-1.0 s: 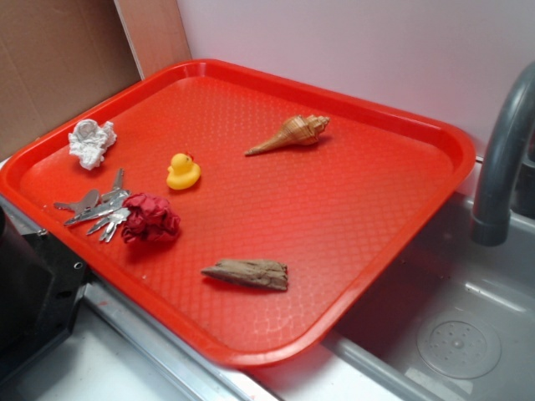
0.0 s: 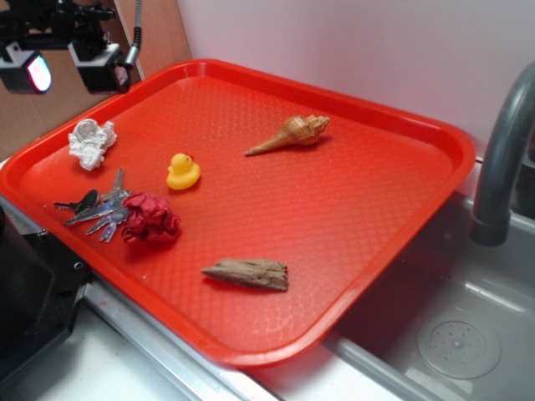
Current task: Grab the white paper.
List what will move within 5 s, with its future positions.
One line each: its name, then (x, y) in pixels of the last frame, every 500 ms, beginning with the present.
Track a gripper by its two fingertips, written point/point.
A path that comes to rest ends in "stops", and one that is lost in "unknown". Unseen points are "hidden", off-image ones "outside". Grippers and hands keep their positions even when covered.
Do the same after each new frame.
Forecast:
crumpled white paper: (91, 143) (91, 143) (97, 141) (96, 141) (99, 138) (99, 138) (99, 138) (99, 138) (97, 140) (103, 140) (116, 115)
robot's right gripper: (43, 89)/(106, 89) (40, 126)/(104, 112) (85, 154)/(140, 145) (73, 167)/(106, 164) (135, 64)/(151, 68) (145, 35)/(170, 38) (41, 82)/(98, 69) (43, 129)/(101, 112) (83, 153)/(135, 138) (100, 149)/(129, 142) (104, 109)/(126, 108)

